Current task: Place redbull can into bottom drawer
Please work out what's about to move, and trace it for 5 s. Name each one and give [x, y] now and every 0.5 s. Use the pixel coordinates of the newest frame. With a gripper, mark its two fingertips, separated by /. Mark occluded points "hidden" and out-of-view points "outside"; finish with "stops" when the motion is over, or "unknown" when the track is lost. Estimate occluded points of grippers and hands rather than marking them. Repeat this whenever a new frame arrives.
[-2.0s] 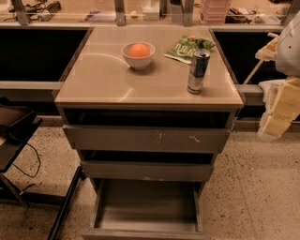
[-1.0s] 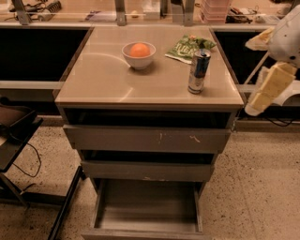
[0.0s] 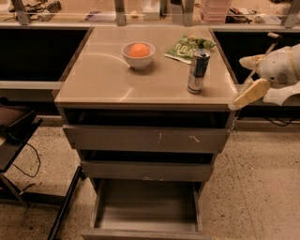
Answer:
Red Bull can: [198, 71] [198, 71] [198, 71] [198, 71] [198, 71] [198, 71] [198, 71] [198, 72] [196, 73] [213, 79] [229, 86]
white gripper with yellow fingers: [231, 107]/[240, 61] [230, 108]/[239, 63] [218, 99]/[225, 60] [208, 86]/[213, 50] [206, 84]/[212, 48] [202, 86]/[208, 52] [199, 88]/[205, 56] [196, 81]/[200, 64] [195, 79]/[199, 67] [211, 87]/[216, 71] [227, 95]/[232, 76]

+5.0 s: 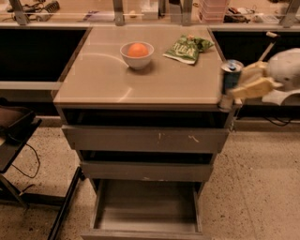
Red Bull can: [229, 86] [251, 113] [246, 120] [234, 143] [212, 172] [204, 180] [196, 181] [172, 180] [163, 185] [161, 193] [162, 198]
white gripper with yellow fingers: [227, 95]/[232, 76] [250, 124]/[255, 102] [245, 130]/[251, 110] [229, 156]/[237, 135] [206, 187]/[216, 166] [196, 192]/[207, 174] [186, 192]/[199, 176] [166, 188]/[176, 175] [158, 193]/[166, 181] [156, 201]/[164, 190] [157, 206]/[165, 196]

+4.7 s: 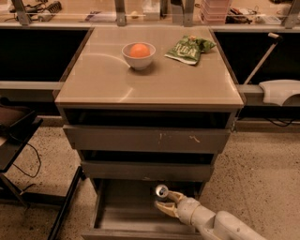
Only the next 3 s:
Red Bull can: [161, 195] [163, 199] [164, 207] [162, 210] stops
white gripper with yellow fingers: [156, 204]/[163, 193] [158, 207]/[167, 198] [158, 214]/[168, 206] [157, 217]/[167, 209] [157, 217]/[168, 210] [157, 217]/[171, 208] [157, 216]/[173, 207]

